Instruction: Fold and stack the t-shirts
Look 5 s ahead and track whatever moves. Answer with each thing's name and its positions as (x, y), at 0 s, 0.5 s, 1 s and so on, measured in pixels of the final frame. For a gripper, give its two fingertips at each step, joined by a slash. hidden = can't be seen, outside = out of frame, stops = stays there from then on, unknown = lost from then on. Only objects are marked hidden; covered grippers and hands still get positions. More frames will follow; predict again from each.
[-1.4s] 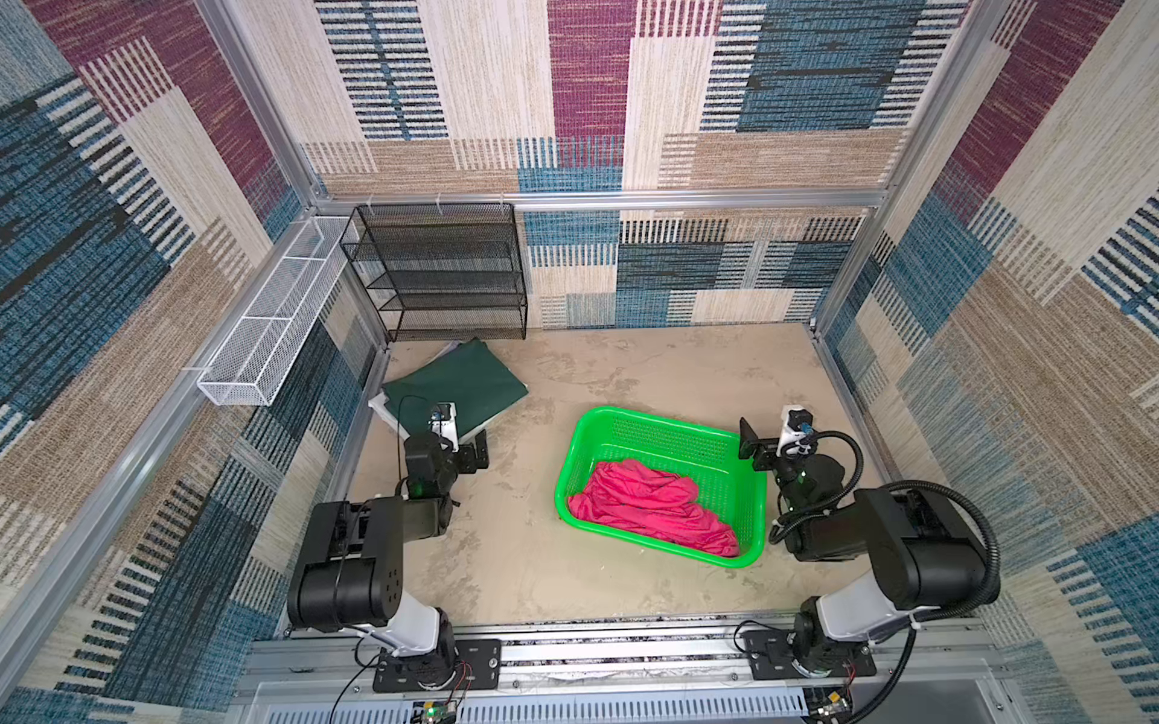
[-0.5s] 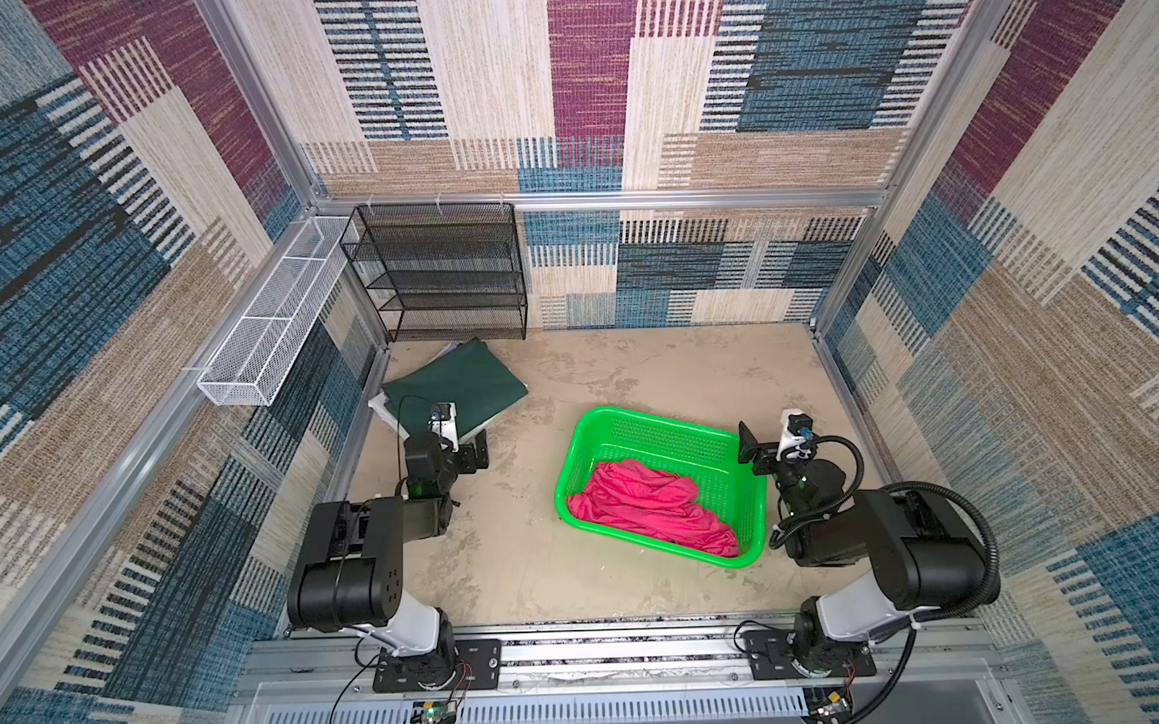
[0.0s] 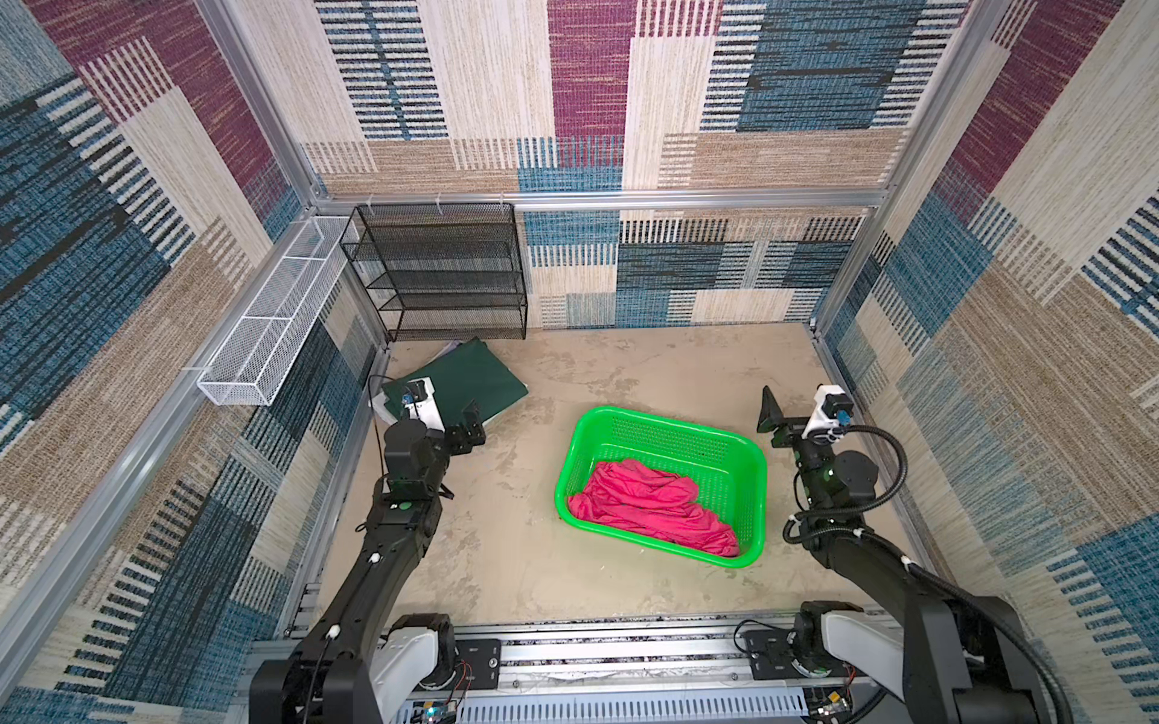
green plastic basket: (663, 485) (663, 485) (663, 485) (663, 485) (711, 448) (759, 410) (801, 377) (817, 365) stops
pink t-shirt: (650, 507) (650, 507) (650, 507) (650, 507) (693, 467) (737, 428) (775, 393) (790, 378) (789, 374) (780, 369) (780, 369)
left gripper: (473, 404)/(469, 407) (497, 441)/(495, 445) (522, 478)/(521, 482) (547, 516)/(547, 519) (572, 476)/(572, 480) (597, 437)/(597, 441) (624, 404)/(624, 407) (652, 398)/(652, 401) (651, 407)/(651, 411) (647, 423)/(647, 427) (640, 431)/(640, 435)
right gripper: (764, 386)/(768, 387) (720, 437)/(725, 436) (676, 489)/(682, 485) (632, 541)/(639, 534) (661, 486)/(669, 480) (690, 431)/(699, 427) (718, 383)/(727, 380) (736, 366)/(745, 365) (743, 359)/(754, 360) (769, 351)/(779, 361) (774, 370)/(782, 376)

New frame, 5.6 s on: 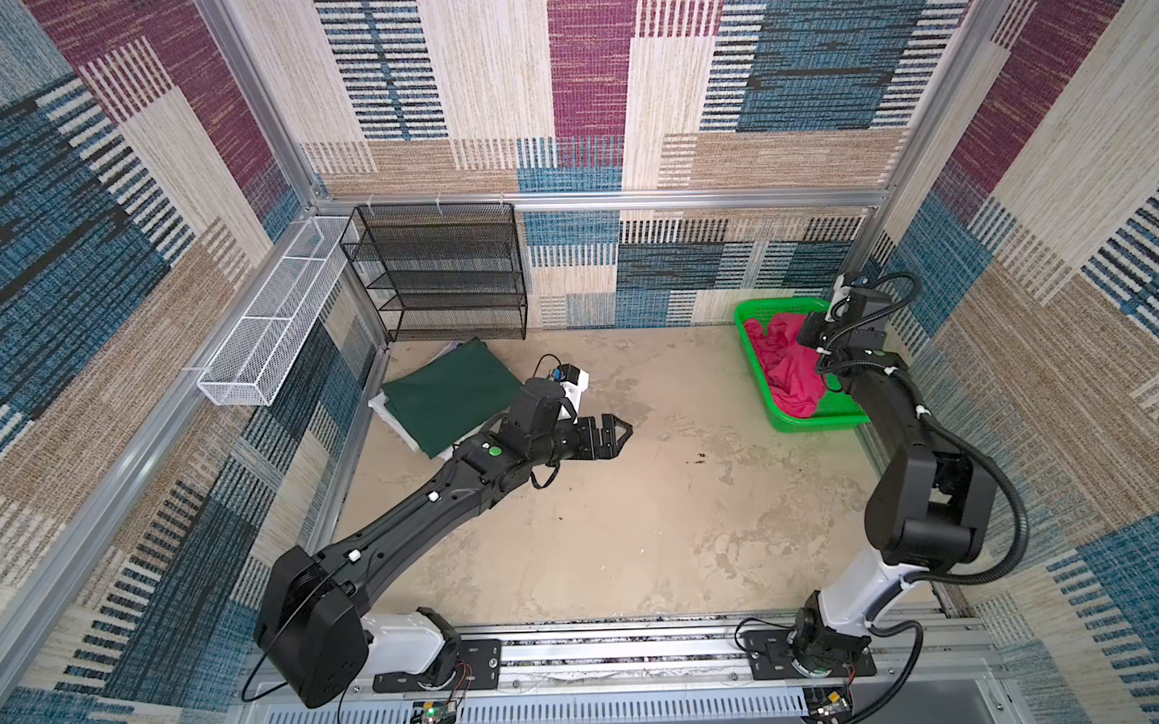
pink t-shirt: (790, 362) (761, 326) (668, 416) (646, 452) (646, 456) (645, 456) (641, 456) (633, 454) (668, 424) (719, 387) (681, 412)
left gripper: (632, 427)/(632, 431) (612, 424)/(610, 429) (584, 444)/(580, 449) (591, 493)/(586, 502) (600, 506)/(594, 519) (599, 509)/(594, 523) (597, 507)/(592, 521) (578, 494)/(575, 504) (570, 465)/(568, 472) (608, 376)/(606, 381) (564, 437)/(562, 445)
right gripper: (802, 331)/(806, 337) (779, 223)/(782, 226) (713, 313)/(718, 321) (695, 392)/(706, 415) (681, 439)/(697, 465) (657, 470)/(677, 492) (662, 469)/(666, 480) (697, 412)/(699, 419) (762, 296)/(765, 301) (783, 193)/(786, 197) (618, 309)/(622, 315)

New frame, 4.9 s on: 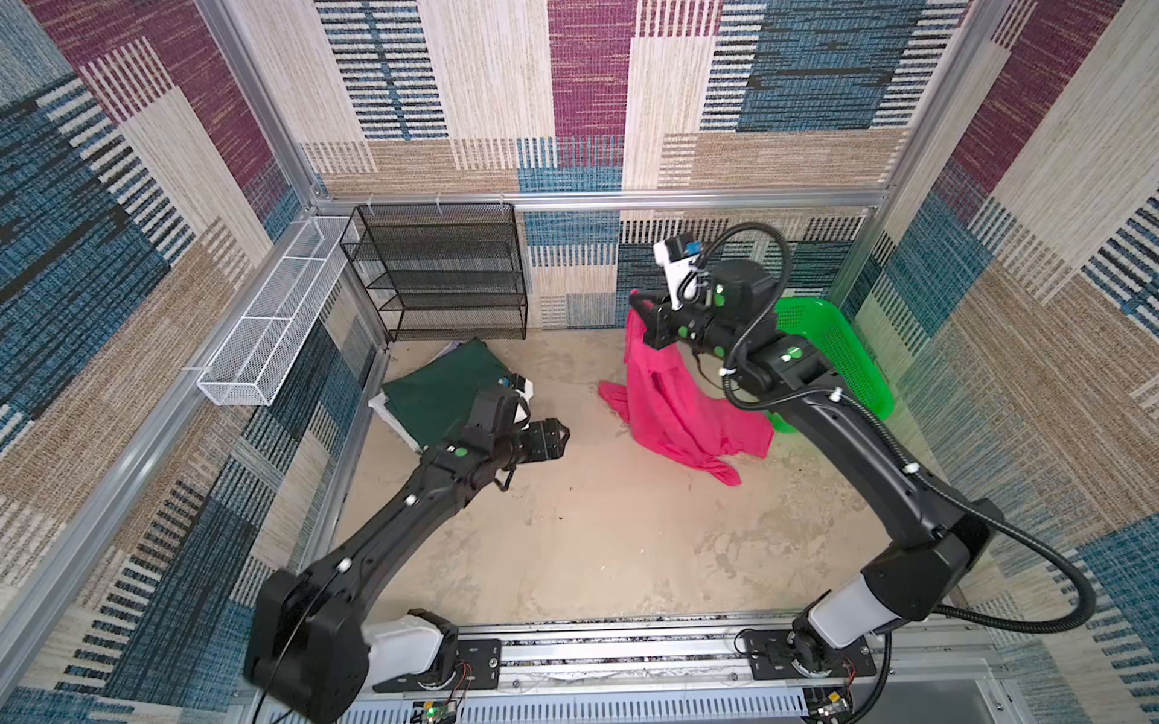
pink t-shirt: (686, 409) (648, 434) (647, 433) (645, 433) (645, 433) (645, 433) (645, 433) (645, 433) (645, 433) (645, 433) (635, 427)
left gripper: (569, 429)/(567, 436) (531, 492)/(529, 500) (545, 455)/(532, 462) (560, 418)/(536, 425) (553, 417)/(534, 423) (547, 416)/(532, 420) (540, 416)/(529, 420) (535, 420)/(527, 423) (533, 421)/(527, 425) (532, 422)/(527, 425) (514, 394)/(510, 398)
right gripper: (632, 295)/(636, 300) (527, 400)/(532, 405) (612, 423)/(619, 437) (697, 445)/(706, 469) (703, 451)/(711, 473) (709, 457)/(717, 478) (719, 463)/(726, 483) (734, 472)/(738, 487) (731, 474)/(734, 482) (731, 463)/(733, 470) (752, 429)/(754, 437)

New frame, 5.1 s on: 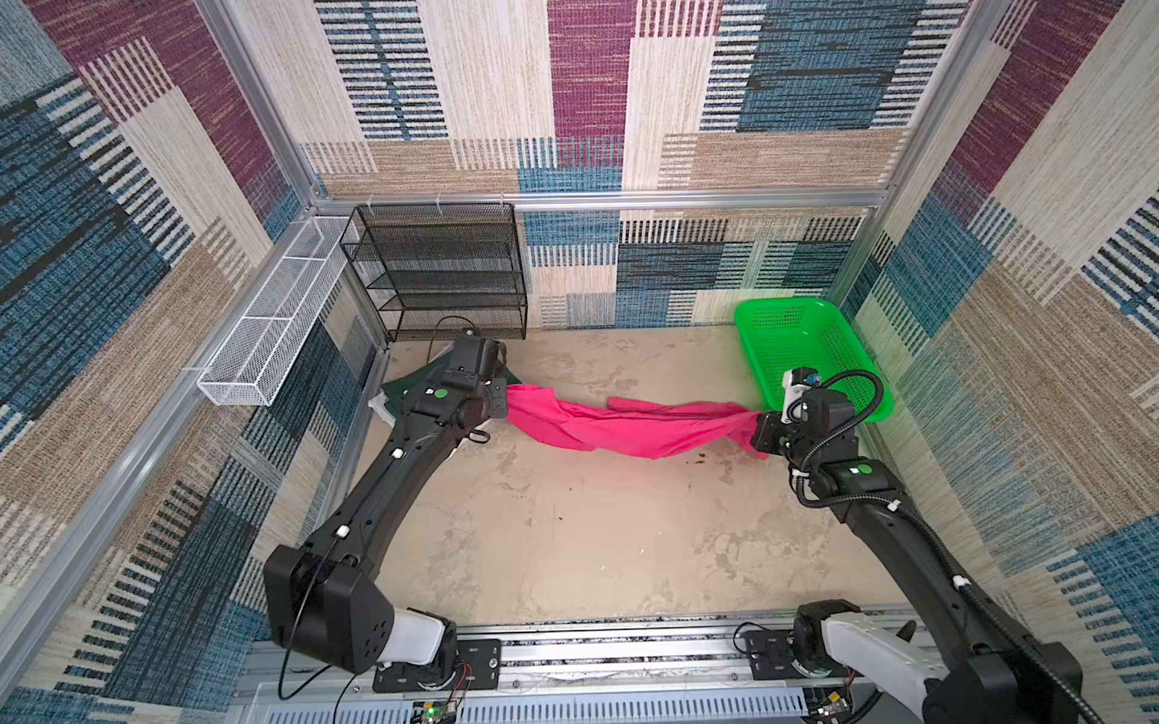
pink t-shirt: (632, 425) (625, 425) (591, 390) (601, 366) (612, 386) (626, 472) (624, 494) (622, 482) (619, 471) stops
left gripper: (509, 387)/(505, 391) (458, 360)/(455, 364) (408, 304)/(404, 307) (319, 258)/(315, 261) (309, 251)/(304, 255) (415, 304)/(411, 308) (487, 350)/(482, 356) (503, 349)/(493, 358) (518, 348)/(505, 360) (547, 488)/(528, 496) (543, 530)/(527, 537)
right gripper: (757, 422)/(759, 429) (775, 366)/(779, 369) (798, 312)/(802, 315) (892, 267)/(898, 268) (909, 267)/(915, 268) (808, 333)/(812, 336) (754, 380)/(758, 384) (736, 367)/(740, 374) (717, 355)/(723, 364) (705, 442)/(714, 456) (710, 471)/(718, 483)

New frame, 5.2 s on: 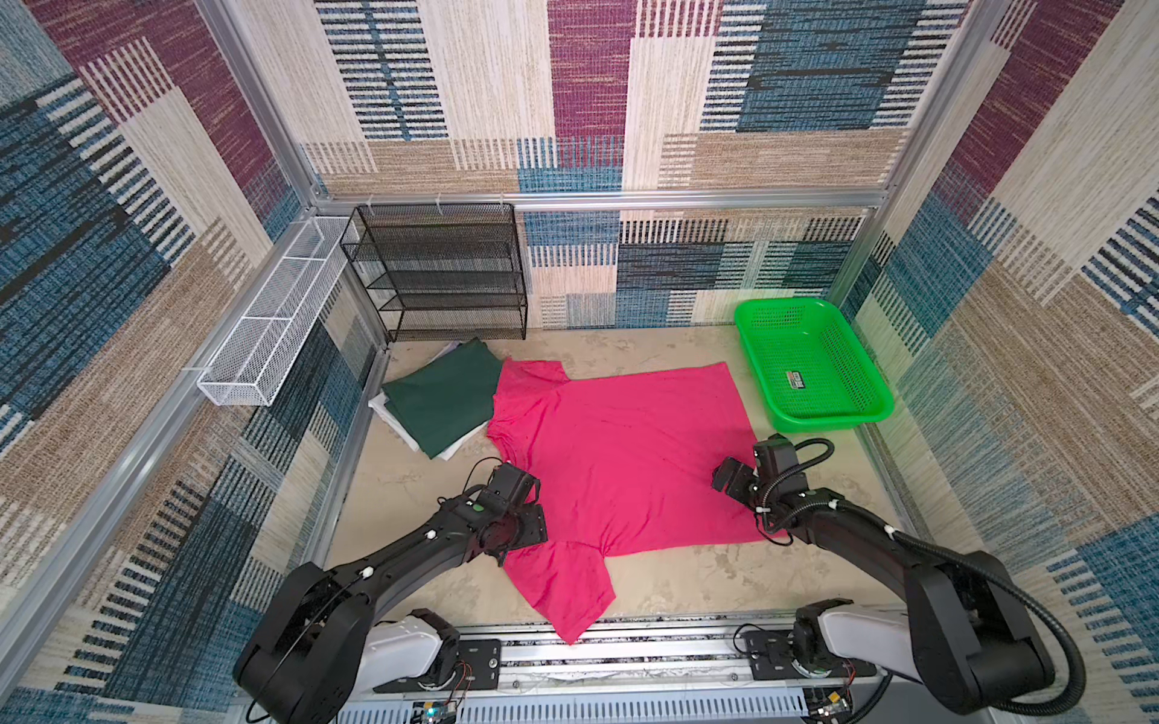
pink t-shirt: (619, 474) (619, 498) stops
left gripper: (540, 536)/(525, 543) (527, 496)/(514, 507) (529, 408)/(511, 416) (530, 369)/(512, 375) (538, 372)/(520, 378) (543, 371)/(525, 376) (542, 374)/(525, 379) (537, 380)/(523, 384) (532, 382)/(520, 388) (526, 385)/(517, 391) (523, 386)/(516, 392)
right gripper: (713, 476)/(721, 487) (715, 471)/(724, 480) (673, 418)/(683, 428) (662, 408)/(669, 421) (668, 410)/(676, 422) (673, 411)/(680, 424) (677, 412)/(684, 425) (679, 414)/(687, 427) (682, 414)/(689, 426) (685, 413)/(692, 426) (695, 404)/(704, 413)

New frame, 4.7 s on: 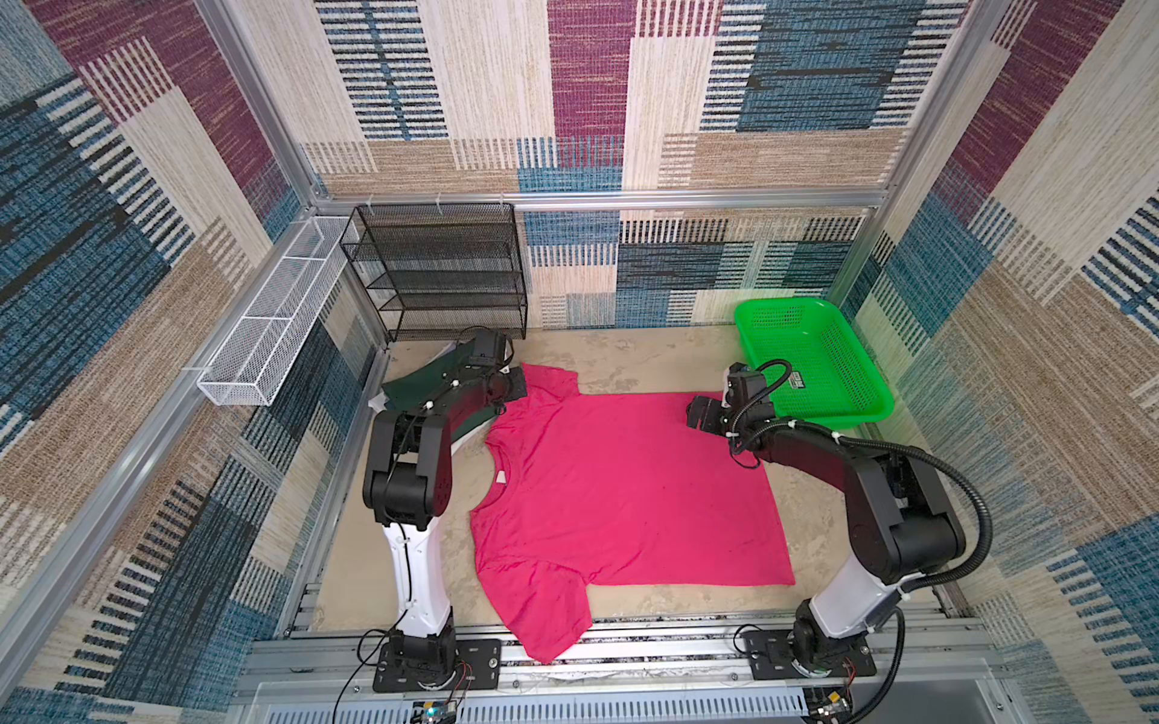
left gripper: (523, 386)/(516, 393) (522, 386)/(516, 391) (522, 387)/(516, 392) (519, 390)/(513, 396) (509, 432)/(504, 437) (507, 446)/(499, 456) (517, 437)/(502, 447) (525, 431)/(508, 438) (524, 429)/(515, 434) (519, 388)/(513, 392) (515, 371)/(510, 375)
right gripper: (686, 413)/(694, 425) (703, 396)/(713, 403) (708, 393)/(716, 397) (710, 390)/(715, 393) (724, 422)/(730, 428) (729, 442)/(735, 448) (729, 446)/(734, 452) (728, 447)/(733, 453) (728, 447)/(733, 453) (728, 422)/(733, 428) (731, 413)/(736, 419)

